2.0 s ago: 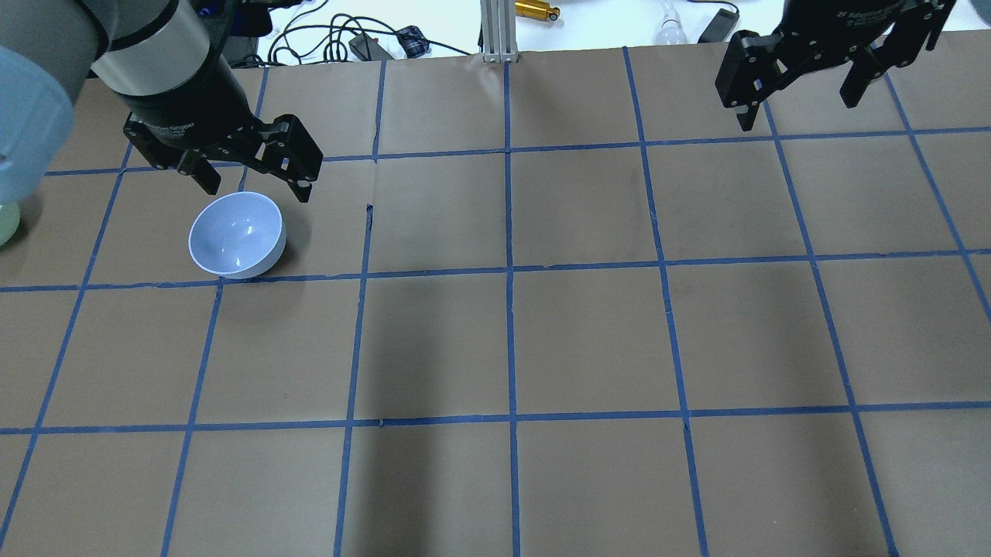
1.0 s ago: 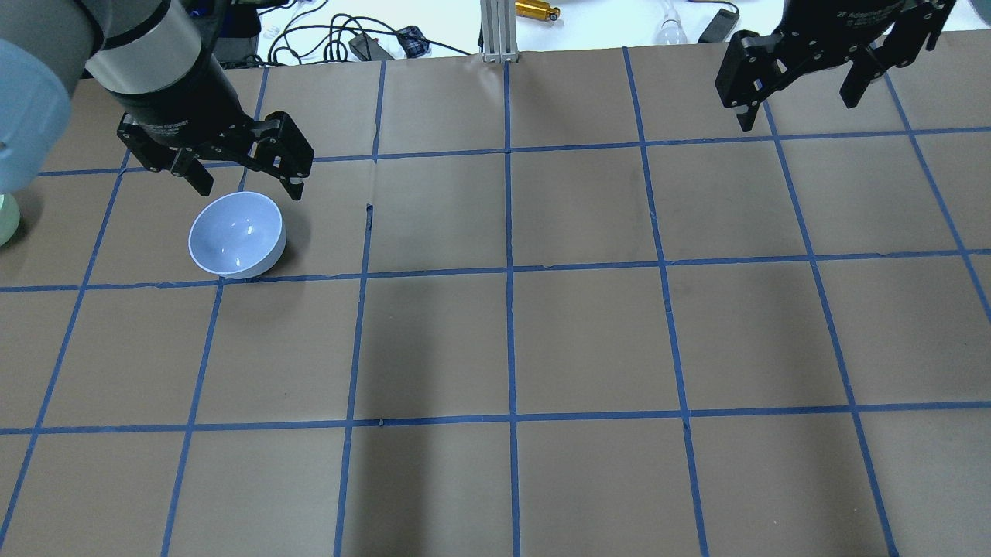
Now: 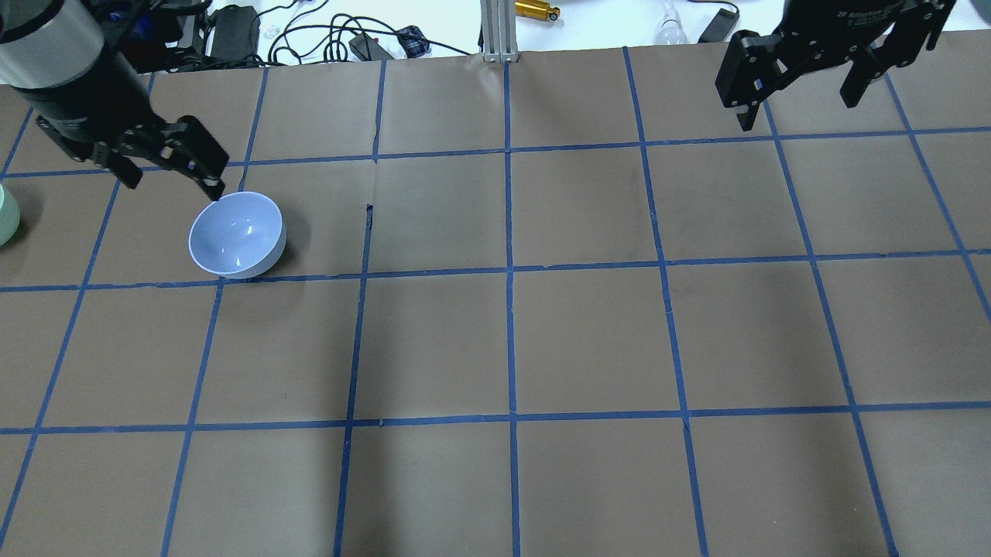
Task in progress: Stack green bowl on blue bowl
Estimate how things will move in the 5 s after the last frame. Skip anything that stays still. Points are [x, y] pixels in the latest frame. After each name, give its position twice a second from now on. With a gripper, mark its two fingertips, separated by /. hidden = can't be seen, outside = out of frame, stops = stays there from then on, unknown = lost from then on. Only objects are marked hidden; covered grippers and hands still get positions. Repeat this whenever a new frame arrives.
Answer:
robot's left gripper: [144, 184]/[220, 196] [27, 199]/[87, 220] outside outside outside outside outside outside outside outside outside

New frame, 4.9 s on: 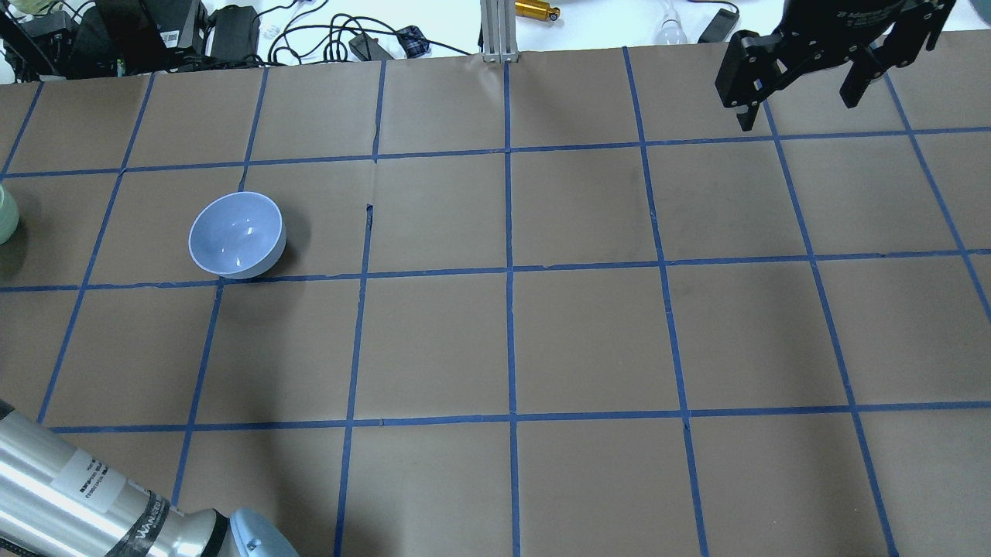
green bowl: [5, 215] [2, 210] [0, 202] [4, 159] [109, 153] [195, 175] [217, 204] [226, 223] [233, 232] stops
robot's left gripper: outside outside outside outside [84, 182]/[83, 185] [187, 226]/[186, 229] [209, 259]/[208, 261] [210, 259]/[209, 267] [203, 224]/[204, 272] [228, 180]/[244, 232] [224, 167]/[277, 209]

